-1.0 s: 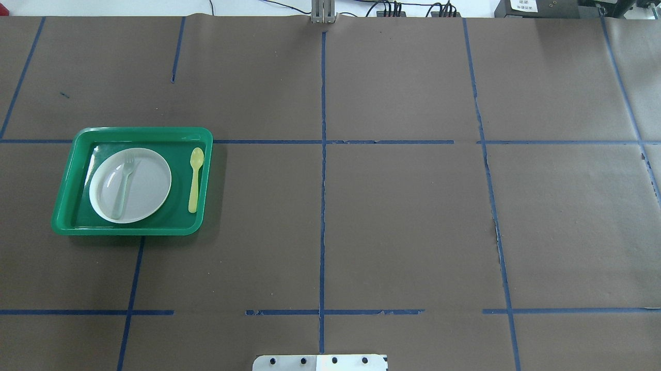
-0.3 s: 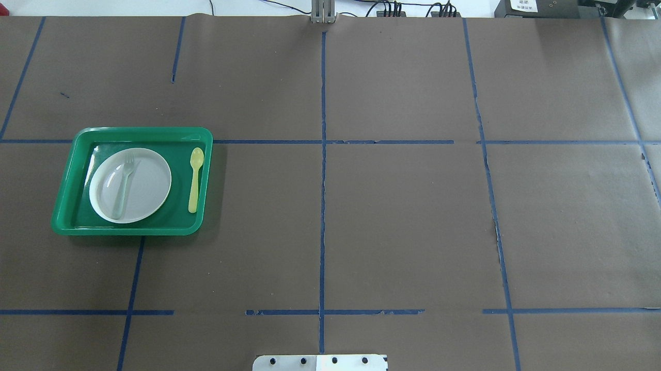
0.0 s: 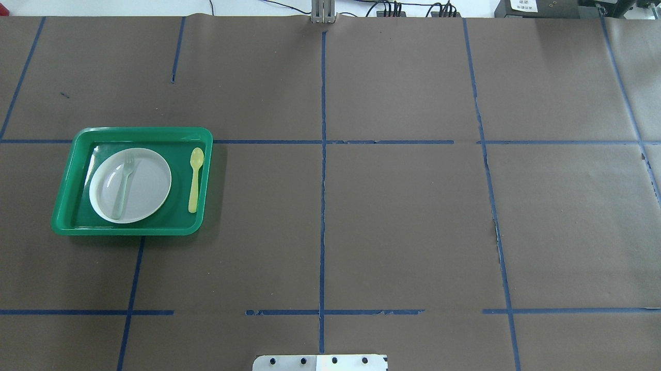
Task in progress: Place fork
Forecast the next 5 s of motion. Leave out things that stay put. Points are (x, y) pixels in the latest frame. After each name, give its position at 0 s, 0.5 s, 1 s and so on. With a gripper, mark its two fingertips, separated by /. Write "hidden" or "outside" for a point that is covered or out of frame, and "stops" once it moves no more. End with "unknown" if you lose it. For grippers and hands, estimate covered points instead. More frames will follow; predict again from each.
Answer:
pale green plastic fork: (124, 187) (124, 187) (124, 187) (124, 187) (124, 187) (124, 187) (124, 187) (123, 187) (108, 167) (82, 163) (85, 170)
robot's left gripper: outside outside (44, 165)/(82, 170) (91, 179)/(127, 181) (104, 188)/(139, 190) (113, 191)/(136, 192) (115, 192)/(133, 193) (124, 197)/(131, 197) (108, 176)/(115, 176) (78, 170)/(86, 169) (73, 176)/(84, 175)

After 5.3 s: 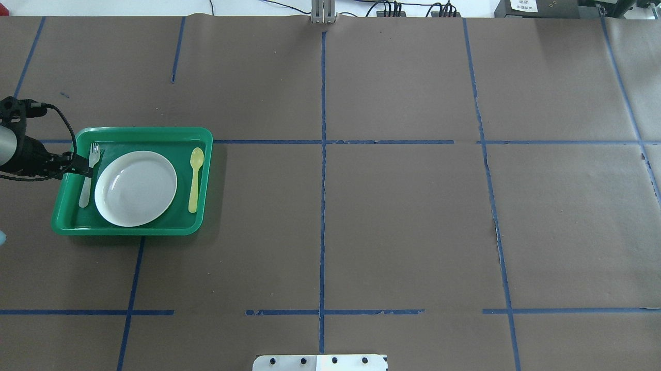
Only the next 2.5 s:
robot's left gripper: (65, 175)/(91, 174) (41, 173)/(78, 170) outside outside outside outside

